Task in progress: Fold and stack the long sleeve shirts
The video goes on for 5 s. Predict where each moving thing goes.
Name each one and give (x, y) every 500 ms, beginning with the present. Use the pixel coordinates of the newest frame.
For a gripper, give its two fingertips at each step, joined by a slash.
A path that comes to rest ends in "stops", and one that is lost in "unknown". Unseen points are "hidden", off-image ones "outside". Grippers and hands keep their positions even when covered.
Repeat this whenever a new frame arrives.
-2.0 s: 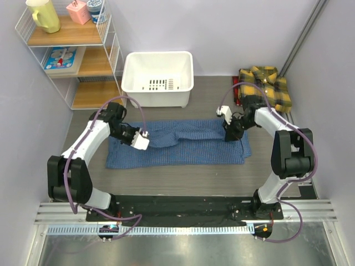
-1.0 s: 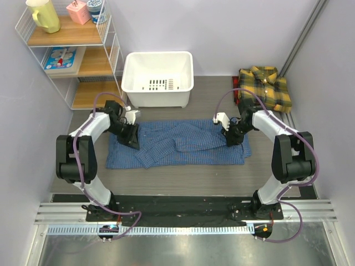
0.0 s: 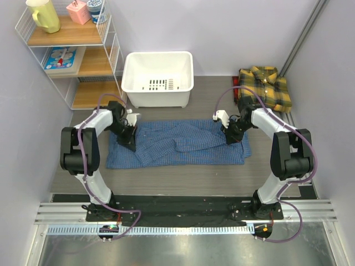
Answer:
blue checked long sleeve shirt: (177, 144) (177, 144) (177, 144) (177, 144) (177, 144) (177, 144) (177, 143) (177, 143) (178, 145) (178, 152) (182, 154)
robot's left gripper: (135, 150)/(136, 150) (128, 137)/(128, 137) (126, 136)/(132, 138) (129, 146)/(135, 146) (132, 147)/(133, 147) (119, 146)/(124, 147) (113, 108)/(130, 121) (128, 136)/(137, 150) (139, 156)/(141, 174) (141, 158)/(144, 176) (142, 170)/(141, 189)
robot's right gripper: (227, 143)/(227, 143) (225, 151)/(226, 143) (219, 145)/(222, 139) (217, 150)/(219, 146) (217, 151)/(220, 147) (216, 150)/(220, 145) (222, 141)/(226, 138) (225, 149)/(228, 147) (225, 140)/(227, 137) (226, 135)/(229, 132) (221, 148)/(225, 145)

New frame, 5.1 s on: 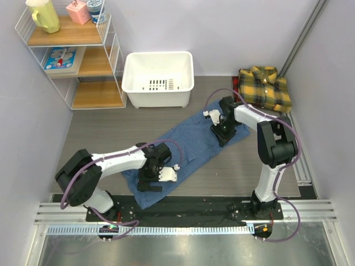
blue checked long sleeve shirt: (183, 154) (192, 158) (193, 158) (191, 157) (196, 152) (203, 151) stops
robot's left gripper: (145, 173)/(143, 191) (171, 186)/(166, 204) (164, 164)/(165, 183) (154, 169)/(155, 186) (164, 175)/(162, 193) (178, 183)/(178, 201) (173, 171)/(172, 194) (175, 191)/(167, 212) (182, 190)/(174, 209) (188, 196)/(178, 214) (194, 194)/(185, 212)
robot's right gripper: (221, 146)/(225, 144) (225, 142)/(228, 138) (228, 139)/(231, 136) (220, 136)/(223, 134) (220, 122)/(223, 119) (224, 124)/(229, 119) (221, 141)/(231, 124) (219, 201)/(214, 187) (218, 213)/(210, 197) (210, 186)/(210, 172) (205, 166)/(207, 158)

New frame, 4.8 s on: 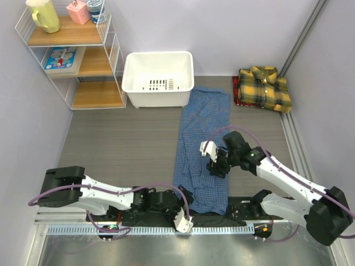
blue checked long sleeve shirt: (203, 151) (203, 151) (203, 151) (203, 151) (203, 151) (203, 151) (204, 153) (205, 145) (205, 135) stops
robot's left gripper: (192, 194)/(183, 212) (200, 195)/(192, 211) (202, 198)/(197, 211) (194, 189)/(187, 205) (199, 190)/(194, 204) (198, 191)/(195, 199) (196, 199)/(196, 200) (204, 174)/(204, 174) (199, 121)/(200, 132) (189, 135)/(193, 143) (181, 164)/(183, 167)
robot's right gripper: (210, 174)/(212, 163) (202, 168)/(204, 161) (201, 170)/(202, 163) (200, 169)/(201, 163) (199, 168)/(200, 163) (199, 169)/(200, 164) (199, 161)/(200, 155) (212, 136)/(215, 130) (224, 132)/(228, 128) (215, 137)/(219, 135) (203, 146)/(206, 144)

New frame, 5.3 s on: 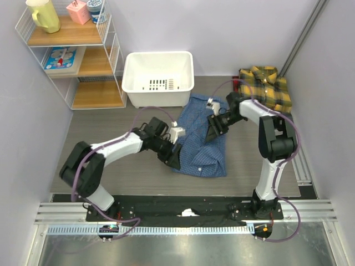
blue checked long sleeve shirt: (201, 137) (201, 137) (201, 137) (201, 137) (201, 137) (201, 137) (201, 136) (202, 135) (202, 136) (203, 132) (205, 129)
robot's left gripper: (175, 164)/(181, 168) (184, 139)/(192, 144) (184, 137)/(192, 140) (185, 137)/(192, 139) (186, 138)/(193, 140) (188, 139)/(192, 140) (189, 139)/(189, 139) (182, 140)/(184, 141) (185, 138)/(186, 138) (187, 128)/(188, 128) (184, 131)/(184, 131)
robot's right gripper: (206, 141)/(211, 138) (215, 139)/(221, 129) (205, 152)/(208, 143) (219, 137)/(219, 137) (217, 137)/(229, 135) (210, 146)/(218, 147) (215, 143)/(215, 143) (213, 141)/(215, 140) (214, 142)/(215, 142) (216, 128)/(217, 128) (215, 128)/(217, 128)

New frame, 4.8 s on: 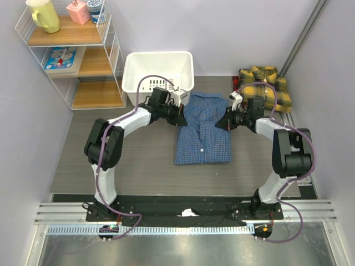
blue checked long sleeve shirt: (205, 129) (205, 130) (205, 130) (204, 131) (204, 133) (204, 135) (200, 144) (196, 153) (193, 160) stops
robot's left gripper: (187, 124)/(187, 124) (181, 131)/(185, 132) (181, 128)/(187, 130) (180, 152)/(182, 153) (179, 165)/(181, 166) (192, 138)/(195, 139) (177, 174)/(180, 176) (171, 140)/(175, 141) (163, 134)/(167, 134) (172, 146)/(179, 151) (171, 155)/(179, 161)
robot's right gripper: (216, 125)/(216, 125) (213, 128)/(222, 127) (220, 130)/(229, 132) (218, 151)/(225, 156) (219, 155)/(229, 161) (222, 127)/(231, 130) (222, 134)/(231, 137) (212, 134)/(215, 135) (201, 132)/(205, 133) (210, 133)/(221, 136) (209, 159)/(217, 162)

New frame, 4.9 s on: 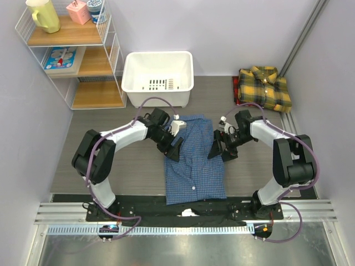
blue checked long sleeve shirt: (193, 160) (193, 160) (192, 160) (192, 160) (191, 160) (189, 157) (187, 153) (186, 151) stops
robot's left gripper: (172, 154)/(179, 161) (174, 163)/(175, 165) (171, 164)/(171, 164) (168, 161)/(171, 163) (174, 150)/(178, 152) (165, 142)/(170, 144) (189, 144)/(194, 149) (190, 151)/(196, 155) (189, 148)/(194, 150) (176, 143)/(184, 150) (174, 156)/(178, 159)
robot's right gripper: (209, 158)/(219, 162) (207, 161)/(209, 161) (204, 153)/(204, 153) (208, 159)/(209, 159) (205, 159)/(206, 159) (199, 140)/(208, 142) (211, 159)/(222, 166) (207, 165)/(216, 173) (208, 173)/(220, 182) (209, 149)/(219, 151) (203, 161)/(206, 162)

